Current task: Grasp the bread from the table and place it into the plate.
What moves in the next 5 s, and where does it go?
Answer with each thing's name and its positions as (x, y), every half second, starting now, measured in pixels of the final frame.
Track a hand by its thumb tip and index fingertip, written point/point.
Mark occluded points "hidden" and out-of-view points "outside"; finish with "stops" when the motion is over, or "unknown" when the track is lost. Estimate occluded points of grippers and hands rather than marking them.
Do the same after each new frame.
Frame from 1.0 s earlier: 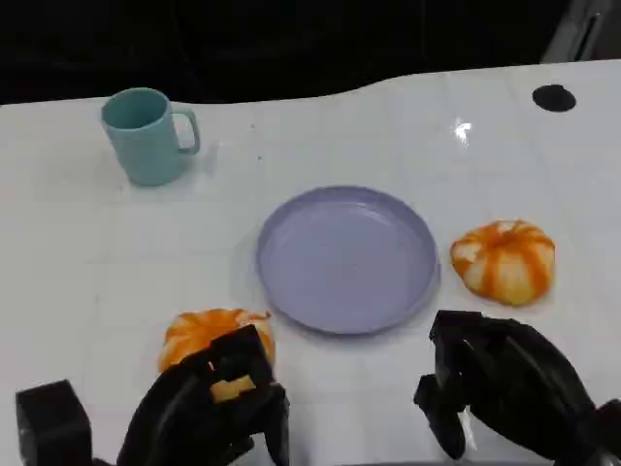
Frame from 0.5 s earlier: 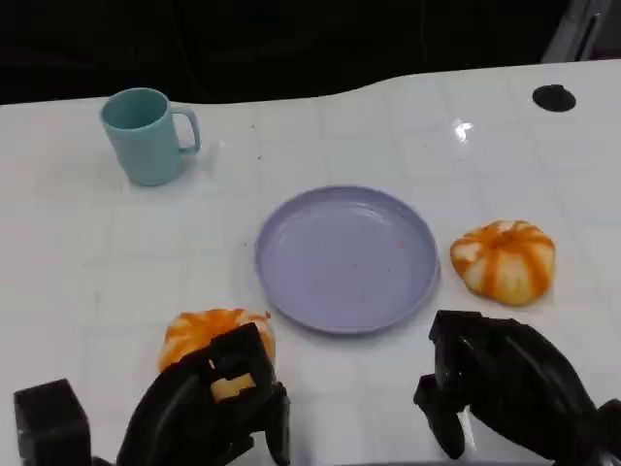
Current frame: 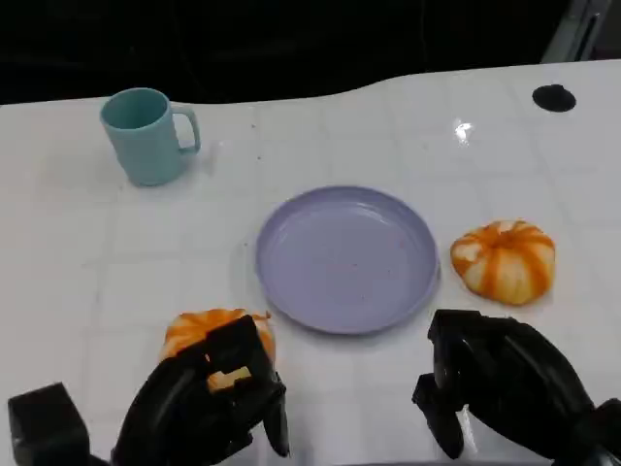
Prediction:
orange-striped round bread: (217, 354) (217, 354) (217, 354) (217, 354) (217, 354) (216, 349) (212, 337) (196, 301) (222, 255) (272, 235) (320, 236)
hand on the left: (283, 453)/(266, 380) (287, 398)/(285, 364) (249, 396)/(234, 322) (233, 395)/(226, 316) (227, 392)/(225, 321) (224, 383)/(229, 320) (226, 361)/(230, 308) (214, 330)/(210, 280) (238, 288)/(231, 239) (282, 268)/(281, 219) (325, 269)/(332, 218)

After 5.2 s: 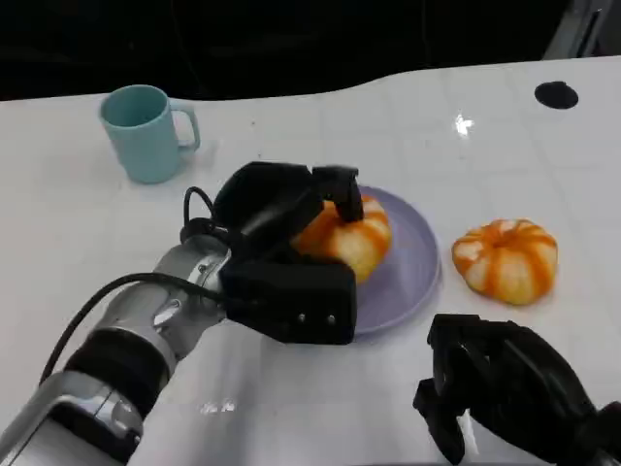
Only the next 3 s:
orange-striped round bread: (339, 237) (324, 258) (318, 269) stops
hand on the left: (342, 269)/(352, 217) (315, 280)/(327, 221) (320, 288)/(324, 235) (330, 306)/(320, 275) (301, 412)/(288, 342) (295, 445)/(281, 366) (292, 464)/(277, 381)

